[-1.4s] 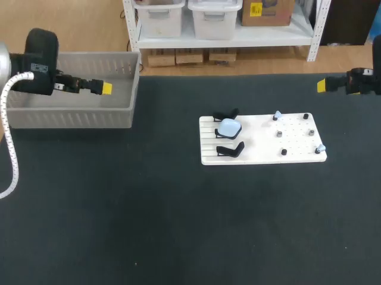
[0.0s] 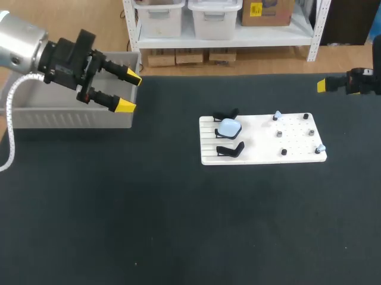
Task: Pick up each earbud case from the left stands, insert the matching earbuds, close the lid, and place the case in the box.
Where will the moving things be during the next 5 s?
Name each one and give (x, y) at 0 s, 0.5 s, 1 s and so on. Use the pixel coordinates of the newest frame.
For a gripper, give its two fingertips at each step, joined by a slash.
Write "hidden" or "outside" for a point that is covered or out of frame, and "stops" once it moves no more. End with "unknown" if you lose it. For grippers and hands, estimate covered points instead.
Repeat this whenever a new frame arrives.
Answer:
robot's left gripper: (139, 82)/(134, 106) (158, 95)/(153, 118) (185, 102)/(181, 125) (196, 109)/(194, 129) (207, 116)/(206, 135) (218, 119)/(217, 134) (222, 121)/(221, 134) (225, 123)/(225, 135) (227, 125)/(227, 135) stops

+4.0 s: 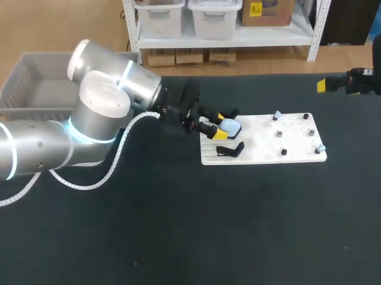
light blue earbud case: (229, 128) (230, 124) (230, 121) (230, 116) (230, 108) (231, 110) (230, 112) (229, 115) stops
robot's left gripper: (227, 125)/(227, 135) (228, 127)/(228, 135) (228, 128)/(228, 133) (227, 112)/(226, 118) (231, 106)/(230, 114) (233, 108)/(232, 116) (231, 113)/(230, 121) stops
robot's right gripper: (320, 89)/(346, 91) (320, 89)/(346, 91) (320, 89)/(346, 91) (320, 89)/(346, 91) (320, 89)/(346, 91) (320, 89)/(346, 91) (320, 89)/(346, 91) (320, 89)/(346, 91) (306, 93)/(332, 90) (271, 114)/(297, 108) (238, 127)/(265, 120)

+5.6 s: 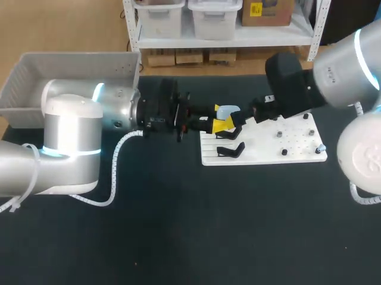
robot's right gripper: (229, 126)/(256, 120) (230, 125)/(257, 121) (230, 121)/(257, 118) (232, 115)/(260, 111) (254, 104)/(283, 93) (292, 123)/(325, 109) (308, 141)/(342, 127) (313, 146)/(342, 131) (315, 149)/(335, 139) (318, 150)/(331, 143) (317, 152)/(329, 145)

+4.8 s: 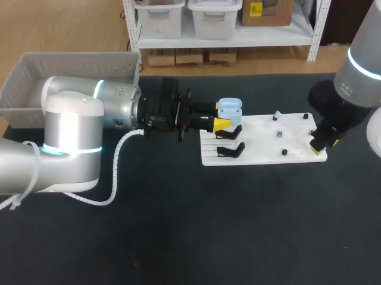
light blue earbud: (321, 148) hidden hidden hidden hidden hidden hidden (269, 115) (261, 113) (252, 110) (244, 107)
robot's right gripper: (317, 152)/(329, 144) (317, 153)/(329, 146) (317, 153)/(327, 147) (318, 153)/(326, 148) (319, 152)/(324, 149) (316, 145)/(321, 142) (297, 126)/(304, 122) (261, 117)/(269, 117) (261, 117)/(269, 116) (246, 101)/(254, 103) (238, 106)/(246, 109)

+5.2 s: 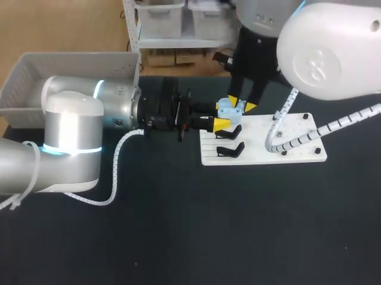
light blue earbud: (240, 106) (230, 106) (230, 105) (229, 105) (230, 106) (229, 108) (226, 112) stops
robot's right gripper: (238, 107)/(246, 110) (230, 106)/(237, 110) (230, 104)/(237, 108) (230, 104)/(237, 108) (231, 105)/(238, 109) (231, 106)/(239, 110) (242, 91)/(262, 99) (282, 90)/(305, 97) (281, 101)/(302, 105) (273, 109)/(292, 114) (272, 113)/(288, 117)

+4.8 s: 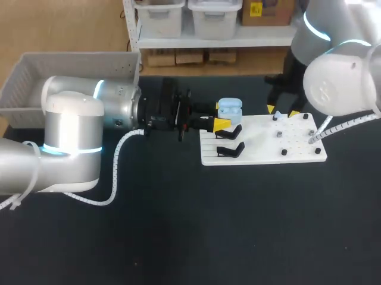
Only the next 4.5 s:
light blue earbud: (277, 115) (277, 115) (277, 115) (277, 115) (277, 115) (279, 109) (284, 94) (276, 87) (251, 97) (236, 102)
robot's right gripper: (272, 112)/(289, 116) (272, 115)/(286, 119) (273, 116)/(284, 119) (274, 116)/(283, 118) (275, 116)/(281, 118) (275, 112)/(281, 114) (283, 94)/(289, 95) (271, 86)/(279, 85) (246, 100)/(254, 98) (232, 103)/(239, 101)

